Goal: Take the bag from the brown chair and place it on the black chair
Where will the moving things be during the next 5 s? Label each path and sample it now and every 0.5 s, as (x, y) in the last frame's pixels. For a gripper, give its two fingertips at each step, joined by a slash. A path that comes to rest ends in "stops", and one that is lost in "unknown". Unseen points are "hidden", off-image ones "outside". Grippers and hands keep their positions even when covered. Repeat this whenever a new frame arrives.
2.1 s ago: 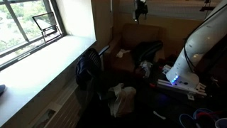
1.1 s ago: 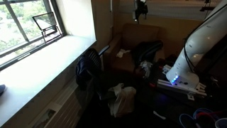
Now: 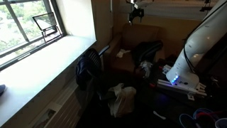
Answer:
gripper: (139, 22)/(132, 25) (137, 21)/(129, 23) (146, 30)/(138, 33) (145, 31)/(137, 32) (151, 35)/(145, 35) (152, 34)/(145, 35) (163, 32)/(156, 34) (163, 33)/(156, 36) (167, 35)/(161, 39) (165, 37)/(159, 40) (163, 41)/(156, 42)

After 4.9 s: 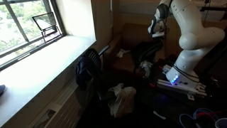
black backpack: (146, 52) (146, 52) (145, 52) (145, 52) (144, 52) (147, 46) (150, 41) (152, 39) (153, 39) (152, 44) (151, 48)
gripper: (163, 41)/(156, 42) (163, 42)/(156, 42) (161, 44)/(154, 44) (159, 44)/(156, 44) (156, 43)/(155, 43) (154, 34)/(153, 34) (155, 23)/(154, 23) (158, 17)/(158, 17) (154, 15)/(153, 15) (142, 8)/(142, 8) (148, 17)/(144, 18)

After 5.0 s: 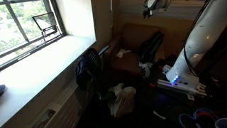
black backpack: (151, 48) (151, 48) (151, 48) (151, 48) (151, 48) (151, 48) (151, 48) (150, 47) (148, 44) (146, 42) (141, 32)
gripper: (148, 17)/(144, 18) (157, 24)/(150, 25) (163, 27)/(156, 30) (165, 28)/(158, 31) (163, 32)/(156, 32) (162, 33)/(155, 33) (161, 35)/(154, 35) (159, 35)/(155, 35) (157, 35)/(155, 35) (149, 27)/(148, 27) (147, 13)/(146, 12)

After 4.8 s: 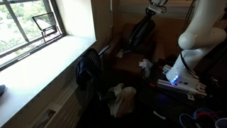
black backpack: (141, 33) (140, 32) (140, 29) (131, 34) (135, 34) (125, 34) (121, 34) (120, 39) (116, 56) (116, 59) (112, 65)
gripper: (147, 17)/(146, 17) (145, 16)/(144, 15) (142, 13)/(141, 13) (136, 14)/(135, 14) (136, 16)/(135, 17) (126, 14)/(125, 15) (117, 16)/(117, 17) (115, 22)/(115, 24) (113, 37)/(113, 39) (113, 38)/(113, 39) (108, 43)/(108, 45)

